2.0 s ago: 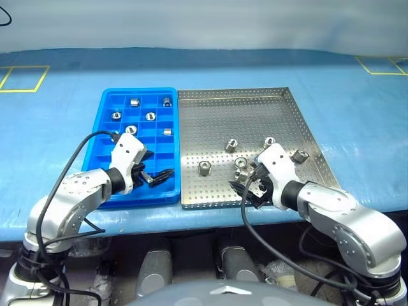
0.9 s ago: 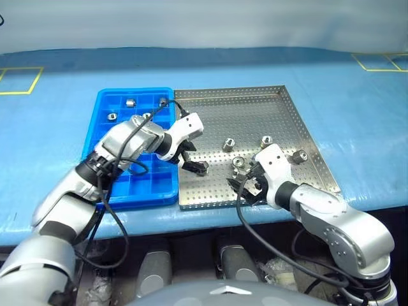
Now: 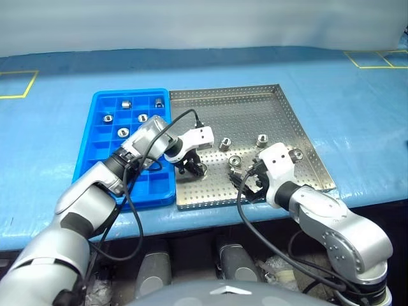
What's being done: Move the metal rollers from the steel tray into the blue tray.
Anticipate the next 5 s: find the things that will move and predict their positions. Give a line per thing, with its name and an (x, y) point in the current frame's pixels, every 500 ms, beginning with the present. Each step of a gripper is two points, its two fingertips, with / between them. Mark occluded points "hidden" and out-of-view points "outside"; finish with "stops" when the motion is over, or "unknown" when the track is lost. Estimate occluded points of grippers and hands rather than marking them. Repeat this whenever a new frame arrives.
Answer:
metal roller: (200, 170) (173, 112) (115, 131) (111, 142) hidden (106, 149) (88, 160) hidden hidden hidden (117, 145)
metal roller: (224, 144) (222, 144) (237, 146) (234, 145) hidden (228, 145) (219, 146) (197, 137) (165, 123) (136, 133) (121, 160)
metal roller: (235, 162) (233, 161) (246, 164) (243, 164) (247, 164) (237, 162) (226, 160) hidden hidden hidden (248, 166)
metal roller: (235, 173) (234, 172) hidden hidden hidden (239, 175) (226, 172) hidden hidden hidden hidden
metal roller: (262, 140) (260, 140) (275, 145) (271, 144) (274, 145) (265, 141) (251, 137) (250, 136) (257, 139) (268, 143) (276, 146)
metal roller: (295, 155) (293, 154) (308, 163) (304, 161) (307, 162) (298, 156) (283, 149) (283, 149) (290, 152) (301, 158) (309, 163)
left gripper: (200, 162)/(203, 174) (170, 108)/(178, 117) (110, 130)/(123, 132) (105, 142)/(119, 143) (126, 112)/(157, 115) (221, 126)/(238, 140) (219, 137)/(231, 147) (196, 131)/(207, 136) (161, 116)/(176, 118) (129, 128)/(144, 128) (115, 153)/(131, 151)
right gripper: (229, 174)/(254, 159) (220, 161)/(247, 149) (178, 166)/(200, 145) (179, 175)/(200, 155) (186, 171)/(208, 152) (216, 168)/(242, 156) (226, 166)/(254, 155) (220, 162)/(248, 151) (205, 158)/(232, 144) (185, 163)/(209, 144) (169, 174)/(188, 150)

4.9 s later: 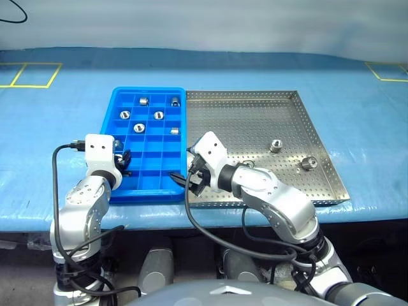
metal roller: (117, 145) hidden hidden (100, 151) (96, 154) (97, 153) (100, 151) (101, 150) (103, 149) (107, 148) (106, 149)
metal roller: (119, 160) (128, 161) hidden hidden hidden hidden hidden hidden (123, 167) (127, 165) (126, 166)
metal roller: (248, 166) (247, 166) hidden (235, 163) (232, 162) (234, 161) (238, 161) (226, 146) (213, 134) (204, 137) (197, 141)
metal roller: hidden hidden hidden (235, 173) (233, 172) (235, 172) (239, 171) (231, 157) (221, 147) (213, 149) (206, 153)
metal roller: (276, 146) (275, 145) (274, 145) (264, 141) (258, 139) (259, 139) (263, 140) hidden hidden (269, 142) (268, 142)
metal roller: (309, 163) (308, 163) (307, 162) (297, 156) (290, 153) (292, 154) (296, 155) (296, 156) (298, 156) stops
left gripper: (113, 153)/(129, 150) (122, 155)/(138, 153) (138, 130)/(165, 136) (173, 130)/(196, 143) (181, 135)/(201, 149) (178, 137)/(199, 150) (175, 138)/(197, 150) (192, 133)/(205, 137) (199, 129)/(205, 123) (191, 137)/(196, 128) (196, 144)/(201, 133)
right gripper: (168, 173)/(187, 149) (170, 176)/(190, 152) (201, 165)/(225, 148) (220, 171)/(247, 157) (226, 171)/(250, 164) (230, 170)/(249, 166) (233, 171)/(248, 168) (222, 158)/(235, 153) (209, 148)/(223, 141) (202, 151)/(216, 143) (194, 155)/(209, 146)

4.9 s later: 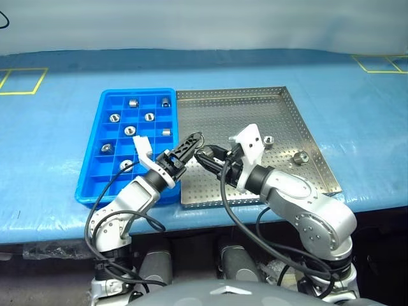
metal roller: (106, 149) (106, 149) hidden hidden hidden hidden (120, 143) (121, 142) (122, 141) (124, 140) (120, 143)
metal roller: (126, 166) (126, 166) (127, 166) (127, 166) (130, 164) (134, 162) (138, 161) (139, 160) (140, 160) (142, 159) hidden
metal roller: (197, 140) (196, 143) (156, 131) (117, 120) (113, 152) (112, 167) (113, 179) hidden hidden hidden (110, 181)
metal roller: (206, 152) (206, 154) (224, 147) (242, 140) (221, 141) (205, 140) (191, 139) (180, 138) (168, 138) (162, 140) (157, 143)
metal roller: (268, 142) (268, 142) hidden hidden hidden hidden (282, 149) (283, 149) (284, 150) (287, 151) (282, 149)
metal roller: (301, 157) (301, 157) (302, 158) (303, 159) (307, 162) (312, 165) (316, 168) (317, 168) (318, 169) (320, 171) (316, 168)
left gripper: (196, 144)/(201, 133) (197, 146)/(200, 135) (156, 131)/(163, 125) (115, 117)/(126, 114) (106, 145)/(121, 143) (101, 156)/(119, 155) (96, 163)/(121, 163) (114, 164)/(141, 169) (133, 165)/(160, 176) (146, 162)/(173, 178) (162, 153)/(188, 170)
right gripper: (194, 155)/(208, 145) (194, 156)/(209, 147) (213, 148)/(227, 141) (231, 139)/(245, 135) (211, 141)/(225, 135) (193, 141)/(208, 134) (180, 142)/(194, 133) (169, 141)/(182, 132) (159, 141)/(171, 131) (152, 142)/(165, 130) (189, 131)/(216, 120)

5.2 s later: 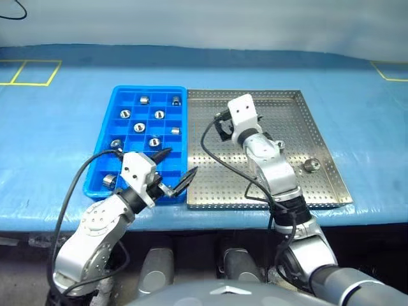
metal roller: hidden (129, 164) (133, 163) (137, 161) (140, 160) (141, 160) (139, 160) (135, 162) hidden hidden (129, 164)
metal roller: (154, 143) (150, 145) (154, 145) (158, 144) (163, 143) (161, 143) (159, 143) (154, 143) (151, 144) stops
metal roller: (279, 147) hidden hidden hidden (171, 128) (173, 156) (176, 162) (170, 163) stops
metal roller: (312, 165) (305, 161) (310, 163) (314, 166) (318, 168) (318, 169) (317, 168) (311, 163) (306, 160) (304, 159) (296, 153)
left gripper: (172, 149)/(198, 166) (189, 152)/(212, 172) (169, 156)/(194, 173) (149, 159)/(175, 173) (133, 163)/(161, 174) (135, 163)/(163, 174) (144, 156)/(172, 170) (155, 153)/(181, 167) (157, 151)/(183, 166) (157, 151)/(183, 166) (154, 155)/(180, 168)
right gripper: (215, 123)/(250, 115) (251, 129)/(284, 132) (222, 130)/(247, 128) (194, 130)/(211, 123) (166, 134)/(176, 123) (164, 161)/(178, 147) (203, 152)/(230, 140) (269, 136)/(305, 138) (289, 153)/(318, 154) (294, 157)/(312, 159) (288, 154)/(304, 152)

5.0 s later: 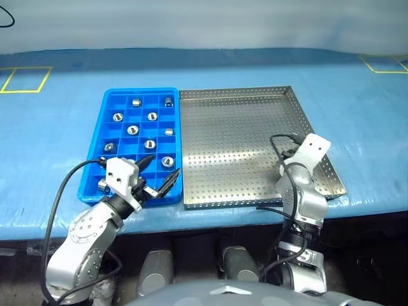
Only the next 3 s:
metal roller: (110, 147) (116, 145) (124, 142) (124, 142) (124, 142) (124, 142) hidden
metal roller: (129, 164) (135, 163) (142, 161) (142, 161) (142, 161) (137, 162) (130, 164)
metal roller: (104, 185) (110, 180) (117, 177) (117, 178) (117, 178) (109, 181) (97, 185)
metal roller: (150, 145) (156, 143) (163, 142) (163, 142) (163, 142) (158, 143) (151, 145)
metal roller: (296, 153) (207, 127) (159, 164) (157, 173) (156, 178) (151, 185) (145, 187)
left gripper: (154, 155)/(180, 168) (129, 168)/(158, 178) (113, 178)/(145, 187) (115, 175)/(147, 185) (122, 173)/(152, 184) (131, 149)/(160, 161) (135, 131)/(164, 143)
right gripper: (288, 154)/(304, 152) (201, 133)/(214, 122) (155, 171)/(166, 161) (153, 183)/(166, 168) (150, 189)/(166, 164) (197, 150)/(222, 138) (235, 133)/(266, 131)

